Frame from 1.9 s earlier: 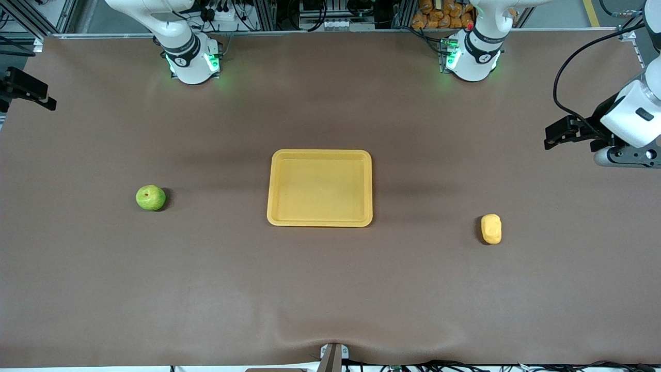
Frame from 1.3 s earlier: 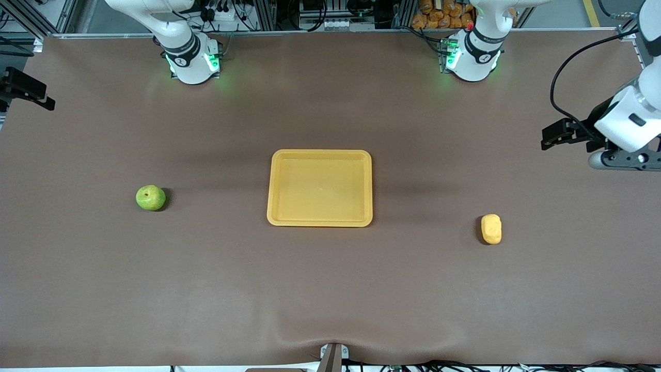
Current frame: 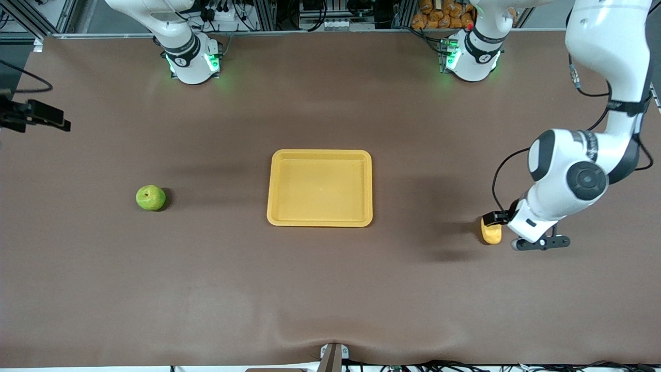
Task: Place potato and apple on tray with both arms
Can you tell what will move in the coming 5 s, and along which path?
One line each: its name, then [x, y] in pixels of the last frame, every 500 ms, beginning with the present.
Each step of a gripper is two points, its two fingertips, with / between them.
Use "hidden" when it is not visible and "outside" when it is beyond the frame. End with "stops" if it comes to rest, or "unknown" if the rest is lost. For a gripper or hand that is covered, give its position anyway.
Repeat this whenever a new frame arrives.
yellow potato: [492, 228] [492, 228] [492, 228] [496, 226] [495, 226] [494, 227] [474, 229] [417, 222] [369, 210] [351, 197] [353, 192]
robot's left gripper: [491, 226]/[522, 223] [485, 229]/[514, 226] [486, 232]/[514, 229] [485, 232]/[512, 227] [484, 234]/[509, 229] [489, 236]/[505, 233] [469, 239]/[486, 236] [419, 236]/[435, 232] [359, 219]/[376, 216] [344, 206]/[360, 205] [347, 196]/[363, 195]
robot's right gripper: [27, 128]/[68, 126] [39, 141]/[79, 141] [54, 156]/[92, 156] [63, 172]/[99, 172] [73, 182]/[107, 182] [87, 193]/[119, 193] [95, 197]/[126, 197] [106, 200]/[135, 201] [118, 199]/[145, 200] [125, 199]/[151, 201] [130, 198]/[155, 201]

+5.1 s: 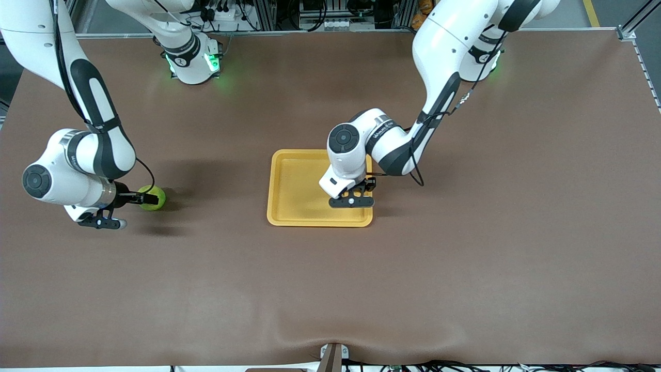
green apple: [151, 197] [151, 197] [151, 197] [152, 195] [161, 193] [187, 190] [223, 186] [257, 182] [279, 185] [287, 186] [288, 186]
robot's left gripper: [346, 194]/[361, 194] [346, 194]/[362, 194] [338, 199]/[365, 197] [348, 216]/[380, 213] [420, 246]/[455, 239] [479, 234]/[518, 229] [511, 192]/[553, 188] [528, 148]/[571, 143] [536, 133]/[579, 132] [547, 128]/[592, 129] [560, 129]/[605, 129]
robot's right gripper: [130, 199]/[156, 201] [132, 199]/[157, 201] [136, 199]/[159, 200] [138, 196]/[160, 197] [146, 195]/[168, 197] [175, 191]/[198, 195] [208, 187]/[232, 192] [243, 181]/[266, 187] [264, 183]/[287, 191] [275, 184]/[297, 191] [275, 183]/[298, 192]

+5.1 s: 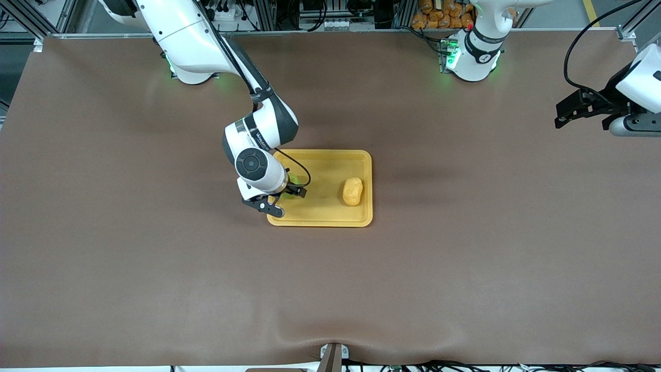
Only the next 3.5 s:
robot's right gripper: [274, 183]/[299, 192] [272, 181]/[298, 191] [243, 186]/[271, 199] [192, 191]/[221, 209] [144, 185]/[173, 203] [103, 165]/[132, 184] [47, 136]/[85, 145] [35, 113]/[75, 117]

